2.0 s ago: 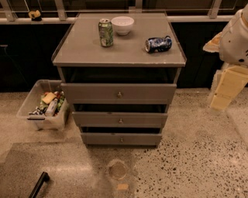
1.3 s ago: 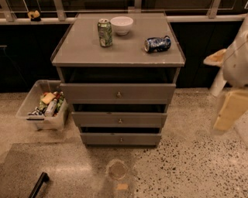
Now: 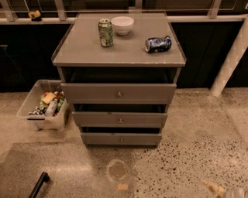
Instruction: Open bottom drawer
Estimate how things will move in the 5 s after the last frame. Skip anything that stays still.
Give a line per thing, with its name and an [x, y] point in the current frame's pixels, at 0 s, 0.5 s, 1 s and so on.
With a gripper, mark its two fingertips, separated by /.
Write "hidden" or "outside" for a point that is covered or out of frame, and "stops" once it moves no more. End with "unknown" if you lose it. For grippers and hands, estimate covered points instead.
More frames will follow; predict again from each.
robot gripper with yellow fingers: [202, 181]/[213, 196] outside outside outside outside outside [127, 177]/[128, 196] [112, 166]/[115, 196] [115, 166]/[121, 196] [134, 158]/[138, 194] [151, 145]/[156, 181]

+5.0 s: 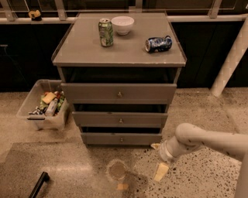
robot gripper with yellow fingers: [151, 145]/[156, 181] [152, 139]/[156, 173] [152, 142]/[155, 175] [154, 139]/[153, 169] [154, 131]/[152, 158] [154, 129]/[152, 156] [152, 131]/[150, 158] [151, 133]/[148, 158] [149, 133]/[145, 157] [149, 131]/[144, 154] [149, 131]/[143, 155]

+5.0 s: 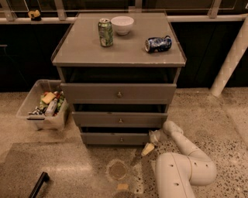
robot gripper with yellow fingers: [149, 131]/[143, 155] [149, 131]/[142, 154] [148, 132]/[142, 149] [148, 133]/[142, 144] [148, 133]/[143, 143] [147, 133]/[143, 142] [146, 133]/[143, 142] [145, 137]/[144, 142] [144, 139]/[144, 143] [144, 139]/[143, 143] [143, 139]/[142, 148]

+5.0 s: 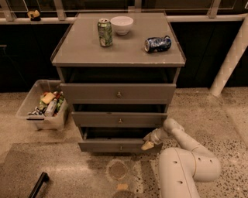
robot gripper with yellow fingers: [143, 139]/[142, 148] [148, 132]/[143, 155] [148, 134]/[142, 157] [148, 135]/[141, 157] [147, 137]/[141, 155] [146, 140]/[142, 153] [145, 143]/[143, 152] [146, 143]/[144, 151] [146, 143]/[144, 151] [146, 145]/[144, 153] [146, 147]/[145, 155]

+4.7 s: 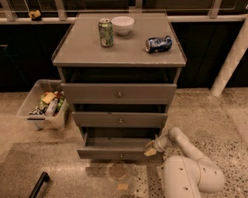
gray wooden drawer with knob: [121, 144] [121, 145] [121, 146] [120, 146] [120, 146] [120, 147] [120, 147] [120, 148] stops
robot gripper with yellow fingers: [146, 146]/[144, 154] [147, 147]/[145, 156] [147, 148]/[145, 157] [147, 149]/[145, 158] [146, 149]/[145, 158] [146, 150]/[145, 159] [146, 151]/[145, 160] [146, 152]/[145, 160] [147, 153]/[145, 161] [147, 154]/[146, 162] [148, 155]/[146, 162]

